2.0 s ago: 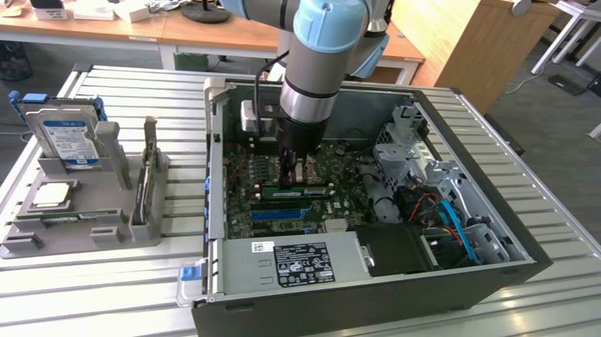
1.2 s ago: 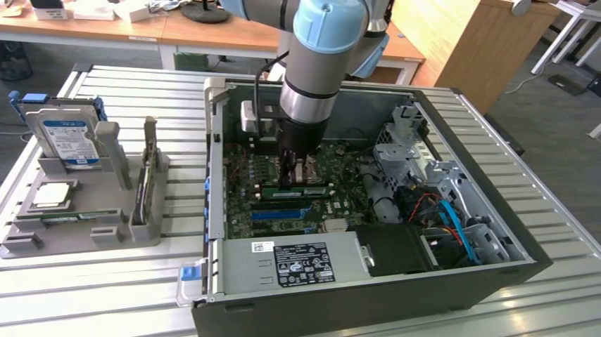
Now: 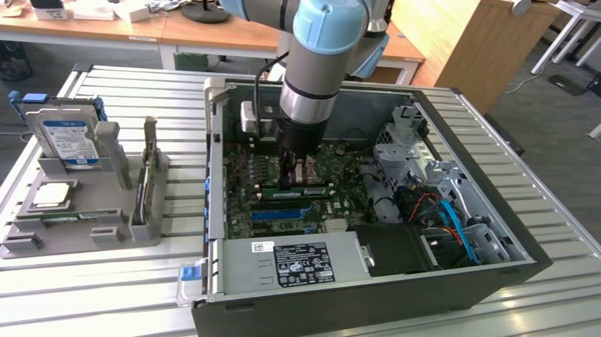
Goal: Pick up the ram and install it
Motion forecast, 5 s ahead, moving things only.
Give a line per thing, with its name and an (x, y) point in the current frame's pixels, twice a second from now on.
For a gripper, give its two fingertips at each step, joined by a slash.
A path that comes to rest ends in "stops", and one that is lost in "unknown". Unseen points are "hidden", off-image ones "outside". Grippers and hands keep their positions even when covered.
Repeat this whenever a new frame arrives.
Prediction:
black robot gripper: (285, 190)/(285, 187) (285, 190)/(285, 187) (285, 190)/(285, 187) (285, 190)/(285, 187) (285, 189)/(285, 186) (285, 186)/(285, 184) (285, 184)/(285, 182) (286, 181)/(286, 179) (287, 180)/(287, 177) (288, 180)/(288, 177) (294, 179)/(294, 176)

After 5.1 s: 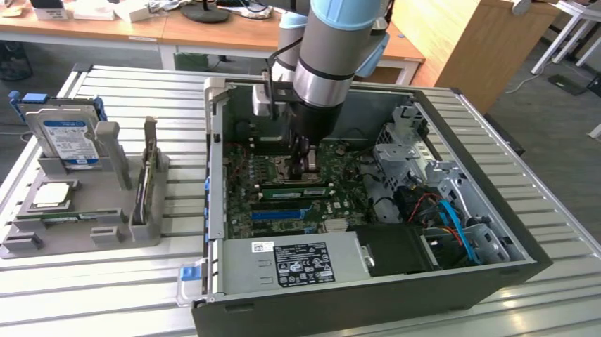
black robot gripper: (295, 179)/(295, 176) (300, 179)/(300, 176) (304, 179)/(304, 176) stops

